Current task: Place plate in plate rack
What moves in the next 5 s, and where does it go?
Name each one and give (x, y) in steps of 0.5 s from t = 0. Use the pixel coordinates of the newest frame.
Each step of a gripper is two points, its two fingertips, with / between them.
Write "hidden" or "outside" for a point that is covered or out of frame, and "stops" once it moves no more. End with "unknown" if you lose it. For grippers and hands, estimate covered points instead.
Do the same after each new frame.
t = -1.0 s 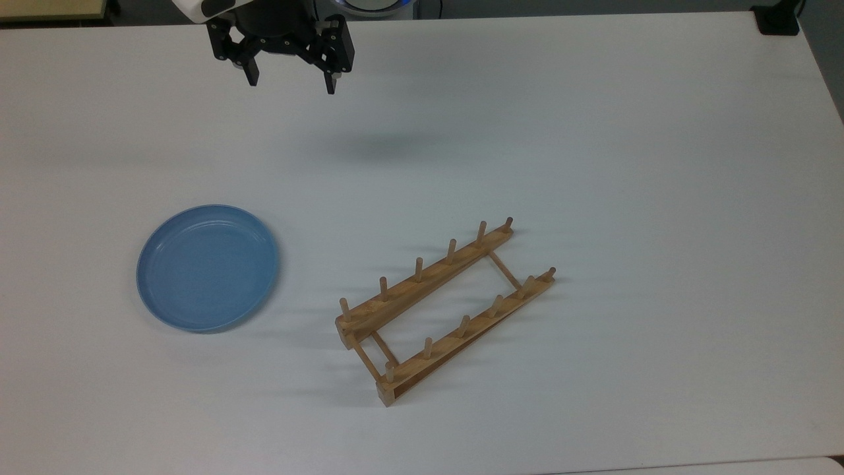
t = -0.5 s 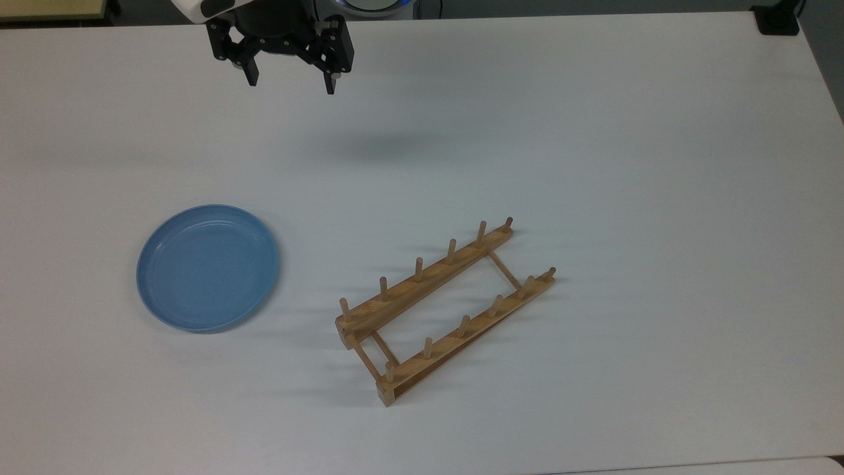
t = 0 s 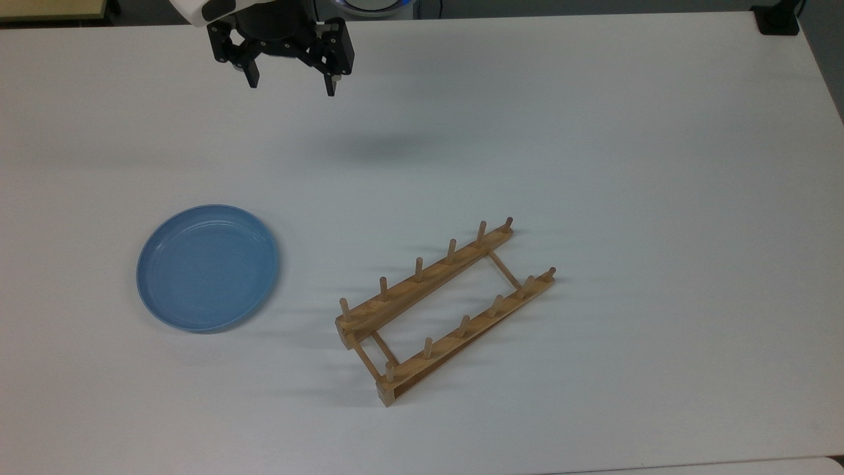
blue plate: (208, 268) (208, 268) (208, 268) (208, 268) (203, 264) (202, 267) (177, 269) (161, 256) (224, 240) (302, 259) (355, 285)
gripper: (258, 82)/(329, 90) (233, 111)/(301, 121) (149, 203)/(207, 220) (124, 227)/(176, 242) (143, 245)/(165, 251) (147, 250)/(157, 254) (117, 244)/(120, 245) (52, 221)/(57, 221) (99, 185)/(107, 187) (221, 216)/(228, 217) (298, 255)/(304, 256)

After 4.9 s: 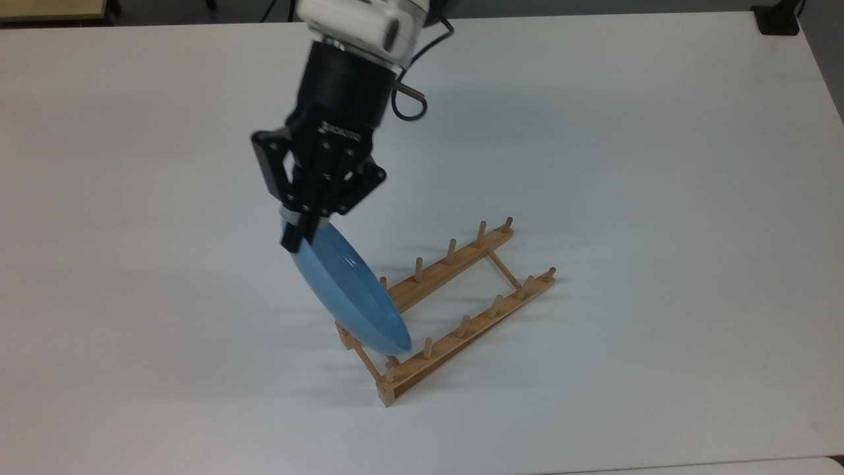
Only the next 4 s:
blue plate: (347, 282) (385, 294) (376, 296) (399, 306) stops
wooden plate rack: (442, 310) (439, 309) (420, 317) stops
gripper: (285, 247)/(292, 248) (330, 275)/(335, 275) (331, 284)/(338, 284) (338, 276)/(393, 280) (400, 256)/(486, 271) (369, 194)/(439, 217) (291, 91)/(360, 109) (271, 83)/(339, 99) unknown

